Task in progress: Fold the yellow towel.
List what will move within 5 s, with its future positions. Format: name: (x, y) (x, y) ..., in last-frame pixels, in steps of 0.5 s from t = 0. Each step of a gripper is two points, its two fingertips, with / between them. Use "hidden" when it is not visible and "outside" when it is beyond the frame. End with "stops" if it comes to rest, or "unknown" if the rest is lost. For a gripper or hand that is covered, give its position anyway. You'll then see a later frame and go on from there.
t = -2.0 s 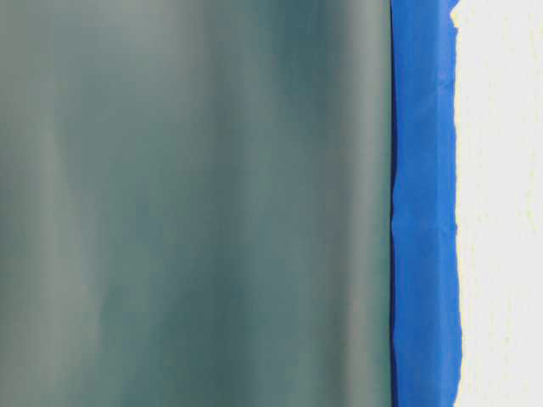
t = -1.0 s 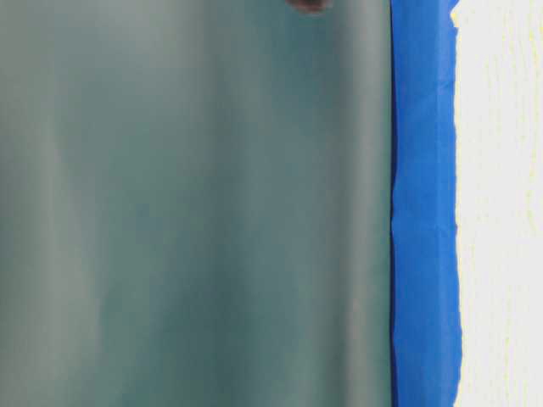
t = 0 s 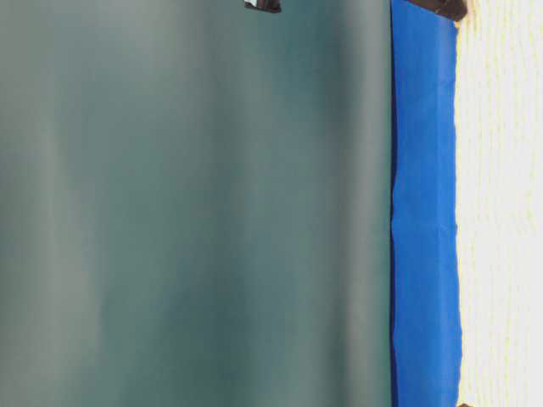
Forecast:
yellow checked towel: (502, 208) (495, 207) (488, 206) (483, 204) (484, 196) (507, 188) (527, 196) (535, 199) stops
right gripper: (467, 12)/(458, 21) (443, 14)/(434, 23) (418, 16)/(409, 25) (404, 14)/(395, 23) (403, 5)/(394, 13) outside outside outside outside outside outside
left gripper: (470, 405)/(463, 404) (447, 405)/(440, 404) (424, 405)/(418, 404) (411, 405)/(404, 404) outside outside outside outside outside outside outside

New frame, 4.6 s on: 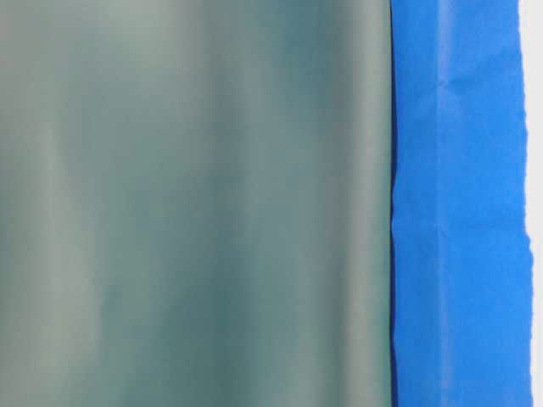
yellow checked towel: (535, 199) (535, 199) (535, 199) (504, 202) (465, 205) (435, 210) (436, 215) (436, 187) (436, 80) (416, 42) (436, 64)
right gripper: outside outside outside outside outside outside (337, 19)/(329, 26) (321, 71)/(313, 78) (321, 98)/(313, 105) (321, 95)/(313, 103) (323, 123)/(316, 131)
left gripper: outside outside outside outside outside outside (312, 377)/(300, 371) (342, 225)/(325, 212) (361, 57)/(341, 47) outside outside

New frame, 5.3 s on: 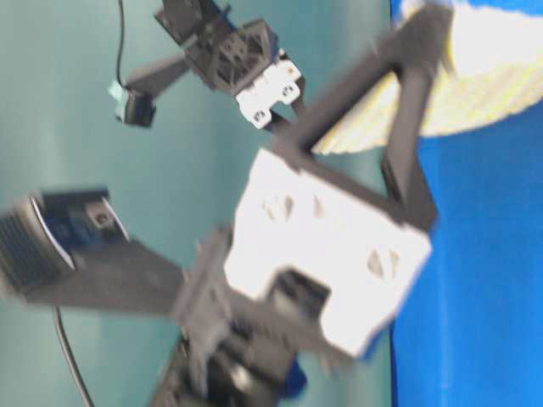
yellow checked towel: (450, 81) (471, 173) (475, 182) (482, 190) (489, 197) (489, 198) (489, 198) (489, 198) (486, 198) (482, 199) (478, 199)
right gripper: (325, 142)/(317, 150) (354, 197)/(346, 204) (365, 203)/(357, 210) (344, 184)/(336, 190) (322, 164)/(314, 170) (347, 150)/(339, 157) (373, 137)/(366, 144) (419, 146)/(413, 152) (433, 153)/(428, 159) (421, 154)/(415, 161) (409, 155)/(403, 162)
left gripper: (452, 12)/(431, 3) (521, 186)/(498, 172) (524, 194)/(501, 180) (457, 256)/(438, 241) (389, 319)/(373, 304) (389, 297)/(375, 285) (391, 272)/(378, 264) (423, 253)/(414, 247) (435, 247)/(427, 242) (425, 248)/(418, 244) (416, 250)/(409, 246)

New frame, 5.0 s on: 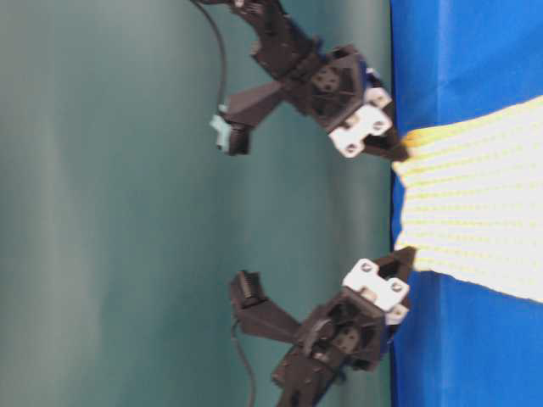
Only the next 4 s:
yellow checked towel: (478, 199) (481, 197) (485, 195) (495, 187) (512, 176) (517, 187) stops
right gripper: (409, 155)/(402, 162) (415, 145)/(407, 153) (421, 136)/(412, 144) (444, 123)/(433, 134) (490, 109)/(478, 121) (526, 104)/(515, 116) (540, 112)/(514, 121) (473, 101)/(440, 119) (378, 70)/(356, 103)
left gripper: (416, 250)/(409, 246) (434, 259)/(425, 253) (452, 268)/(442, 261) (489, 283)/(478, 275) (541, 304)/(534, 295) (541, 312)/(536, 303) (534, 308)/(511, 296) (472, 337)/(438, 310) (397, 388)/(369, 345)

